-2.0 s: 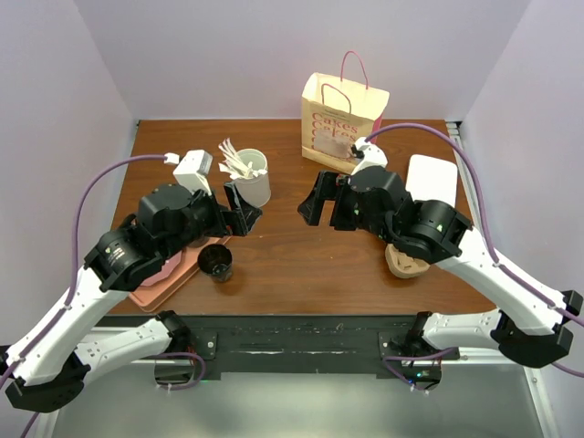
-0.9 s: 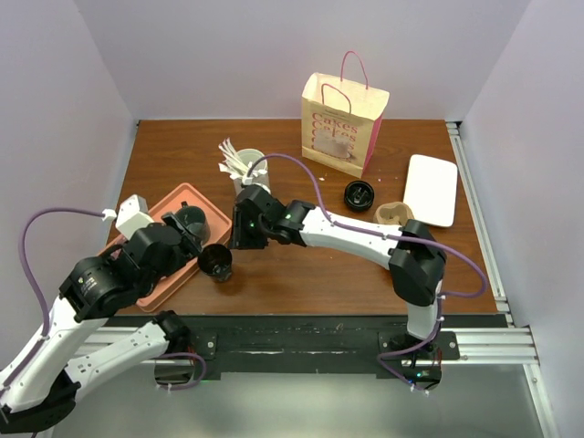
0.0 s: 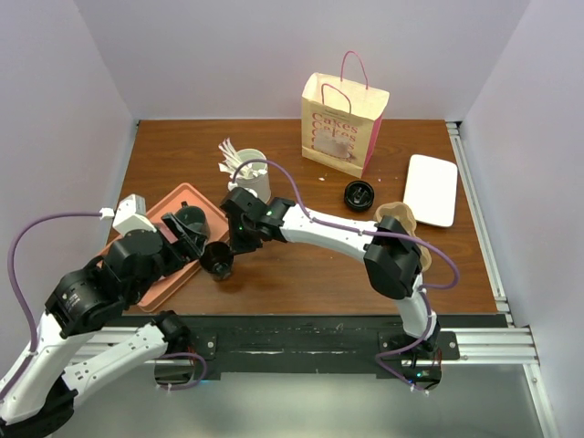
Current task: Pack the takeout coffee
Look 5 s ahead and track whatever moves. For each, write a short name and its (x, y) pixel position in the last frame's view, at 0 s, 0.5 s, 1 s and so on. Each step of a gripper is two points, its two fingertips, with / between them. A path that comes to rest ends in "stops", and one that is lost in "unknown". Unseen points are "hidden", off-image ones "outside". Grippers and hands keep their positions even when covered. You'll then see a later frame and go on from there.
dark translucent cup (outer): (216, 262) (245, 256) (270, 255) (278, 255) (279, 258) (279, 259) (280, 259) (279, 260) (280, 261) stops
dark translucent cup (inner): (216, 260) (245, 255) (271, 253) (278, 254) (279, 257) (279, 258) (280, 258) (279, 259) (280, 260) (281, 260) (285, 262)
robot's left gripper: (178, 248)/(204, 235) (198, 259)/(222, 250) (231, 261)/(248, 257) (243, 268)/(255, 265) (246, 263)/(258, 260) (241, 269)/(254, 265) (242, 273)/(254, 268) (242, 274)/(255, 269) (242, 275)/(255, 270) (240, 272)/(253, 267) (250, 260)/(260, 256)
robot's right gripper: (231, 253)/(233, 253) (254, 252)/(254, 252) (291, 250)/(291, 250) (295, 250)/(297, 250) (294, 256)/(305, 256) (277, 251)/(285, 248) (265, 265)/(270, 262) (263, 264)/(265, 263) (263, 266)/(266, 265) (264, 264)/(265, 264) (272, 269)/(272, 269)

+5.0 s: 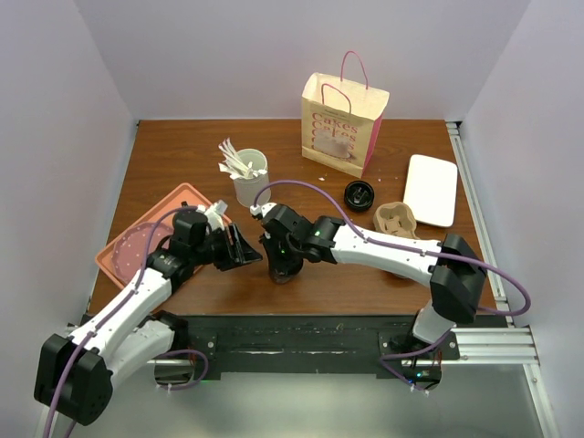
robot's left gripper: (250, 260)/(260, 256) (260, 262)/(265, 260) (261, 261)/(266, 259) (260, 264)/(265, 261) (256, 267)/(262, 265) (258, 260)/(265, 258) stops

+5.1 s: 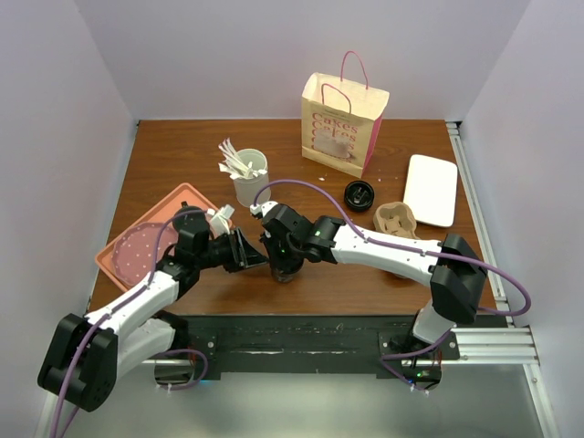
dark translucent cup (outer): (285, 263) (285, 263) (285, 263) (286, 264) (287, 264) (288, 265) (288, 265) (288, 265) (288, 268) (286, 280) (293, 283)
dark translucent cup (inner): (286, 262) (286, 262) (286, 262) (286, 263) (287, 263) (288, 264) (288, 263) (288, 263) (288, 266) (288, 278) (295, 282)
robot's right gripper: (273, 266)/(273, 266) (272, 267)/(273, 266) (271, 267)/(274, 265) (272, 266)/(275, 264) (273, 267)/(277, 265) (272, 271)/(274, 269) (272, 270)/(274, 269) (274, 267)/(274, 267) (278, 263)/(278, 263) (281, 258)/(281, 258) (296, 254)/(304, 249)

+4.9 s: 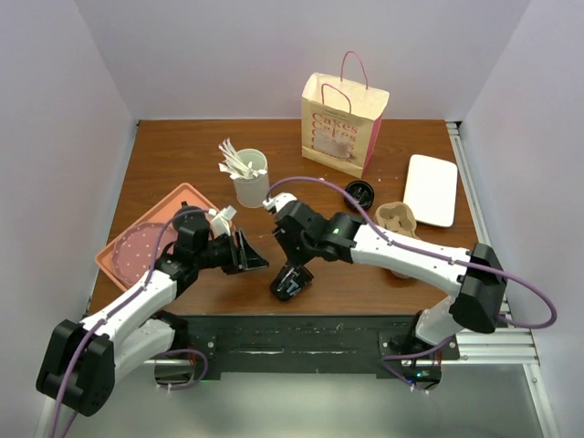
dark translucent cup (outer): (291, 282) (298, 287) (302, 286) (299, 263) stops
dark translucent cup (inner): (293, 280) (299, 286) (302, 283) (300, 261) (297, 260) (297, 260) (297, 260) (297, 260) (297, 260) (297, 259) (297, 255)
robot's left gripper: (260, 265)/(267, 263) (274, 285)/(282, 285) (276, 287)/(285, 287) (262, 253)/(272, 250) (263, 265)/(272, 262) (265, 263)/(274, 260) (270, 257)/(277, 255) (271, 257)/(279, 255) stops
robot's right gripper: (290, 257)/(297, 252) (303, 269)/(310, 266) (303, 272)/(304, 271) (284, 262)/(285, 262) (285, 263)/(287, 261) (284, 261)/(284, 261) (285, 260)/(285, 260) (285, 260)/(285, 260) (285, 260)/(285, 260) (284, 260)/(284, 260) (287, 253)/(287, 253)

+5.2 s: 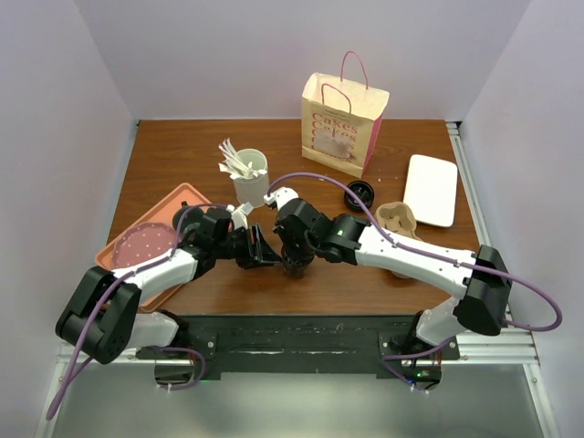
dark translucent cup (outer): (296, 259) (297, 258) (294, 257) (293, 257) (291, 257) (262, 260) (231, 261) (215, 265) stops
dark translucent cup (inner): (297, 254) (303, 247) (304, 225) (320, 215) (324, 223) (314, 231) (306, 235) stops
robot's left gripper: (272, 262)/(280, 259) (266, 261)/(275, 259) (263, 258)/(272, 255) (272, 247)/(285, 246) (274, 253)/(279, 253) (250, 255)/(250, 255) (207, 261)/(207, 261) (192, 266)/(198, 265) (196, 219)/(215, 215) (253, 218)/(281, 222) (254, 216)/(283, 218)
robot's right gripper: (288, 249)/(288, 249) (294, 241)/(294, 241) (294, 223)/(294, 223) (315, 208)/(315, 208) (319, 221)/(319, 221) (308, 226)/(308, 226) (289, 233)/(289, 233) (288, 235)/(292, 234) (286, 215)/(298, 212) (357, 186)/(372, 186) (372, 190)/(383, 190)

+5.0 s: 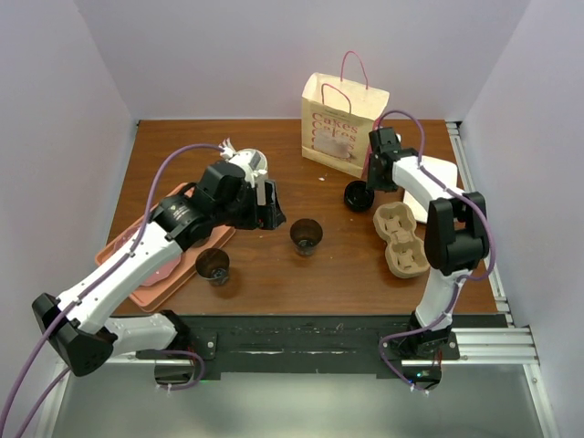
robot's right gripper: (373, 189)/(384, 190) (368, 186)/(374, 186) (368, 186)/(374, 185) (371, 191)/(373, 191) (375, 185)/(375, 185) (370, 185)/(376, 184) (366, 192)/(372, 191) stops

